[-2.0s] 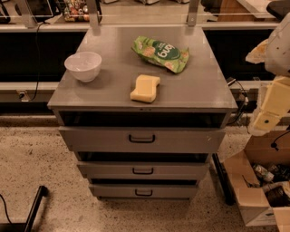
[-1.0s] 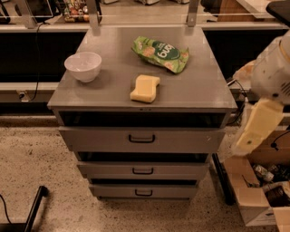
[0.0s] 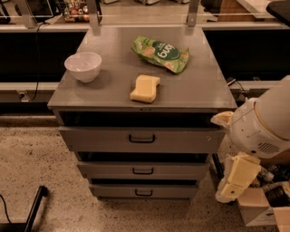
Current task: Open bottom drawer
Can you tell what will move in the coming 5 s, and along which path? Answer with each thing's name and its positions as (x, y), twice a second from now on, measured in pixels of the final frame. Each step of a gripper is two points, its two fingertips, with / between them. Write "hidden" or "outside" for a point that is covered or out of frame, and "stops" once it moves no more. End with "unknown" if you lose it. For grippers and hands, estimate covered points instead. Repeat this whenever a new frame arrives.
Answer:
white robot gripper with yellow fingers: (211, 120)/(219, 199) (192, 157)/(208, 224) (184, 179)/(196, 230) (183, 176)/(191, 230) (175, 184)/(180, 230) (187, 187)/(187, 230) (199, 188)/(193, 230) (193, 184)/(184, 230) (191, 176)/(179, 223) (190, 176)/(180, 223) (187, 177)/(182, 224)

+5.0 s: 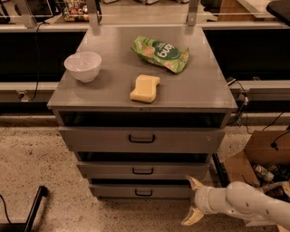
white robot gripper with yellow fingers: (187, 177)/(182, 224) (186, 177)/(188, 223) (184, 178)/(191, 224) (185, 182)/(191, 227) (186, 186)/(191, 230) (186, 185)/(191, 230) (185, 185)/(190, 229) (182, 185)/(187, 228) (177, 185)/(183, 227) (176, 185)/(182, 228) (174, 186)/(179, 227)

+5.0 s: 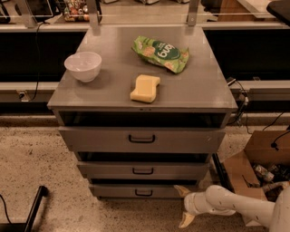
white robot gripper with yellow fingers: (174, 186)/(179, 227) (176, 183)/(179, 223) (178, 179)/(179, 218) (179, 179)/(177, 214) (177, 179)/(176, 213) (176, 180)/(175, 212) (174, 180)/(174, 210) (173, 182)/(173, 209) (172, 184)/(173, 208) (171, 186)/(172, 207) (170, 193)/(172, 214)

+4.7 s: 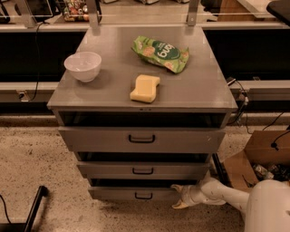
grey drawer with black handle: (143, 191) (143, 196) (143, 200) stops
white robot gripper with yellow fingers: (171, 186)/(172, 207) (169, 196)/(172, 217) (167, 205)/(172, 228) (167, 202)/(175, 229) (166, 199)/(178, 230) (166, 196)/(179, 230) (166, 191)/(178, 230) (166, 195)/(173, 219) (169, 203)/(169, 206) (171, 202)/(171, 204) (173, 196)/(173, 198)

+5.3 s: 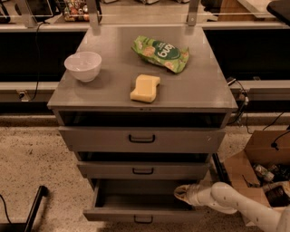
grey drawer with black handle: (143, 203) (143, 203) (143, 203) (143, 203) (143, 206) (143, 206) (143, 206) (143, 206) (143, 206) (143, 208) (143, 209)
white robot gripper with yellow fingers: (174, 192)/(174, 194) (173, 193)/(173, 196) (167, 199)/(168, 202) (164, 203)/(164, 206) (163, 208)/(164, 210) (164, 206)/(164, 209) (165, 202)/(165, 204) (162, 202)/(163, 205) (163, 208)/(164, 210) (163, 212)/(164, 215) (164, 216)/(166, 218)

